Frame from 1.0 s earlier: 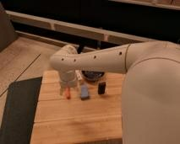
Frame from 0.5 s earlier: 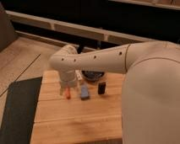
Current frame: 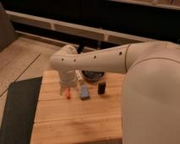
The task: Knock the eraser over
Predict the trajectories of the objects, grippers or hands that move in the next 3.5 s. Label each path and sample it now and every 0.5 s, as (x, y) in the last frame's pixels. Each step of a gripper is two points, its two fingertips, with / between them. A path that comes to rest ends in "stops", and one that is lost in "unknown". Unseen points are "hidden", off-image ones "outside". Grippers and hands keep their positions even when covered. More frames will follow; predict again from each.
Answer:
robot's right gripper: (62, 95)/(80, 93) (62, 95)/(80, 93) (62, 95)/(80, 93) (68, 95)/(85, 96) (78, 93)/(94, 94) (84, 91)/(100, 91) (88, 90)/(102, 89) (90, 85)/(104, 83)

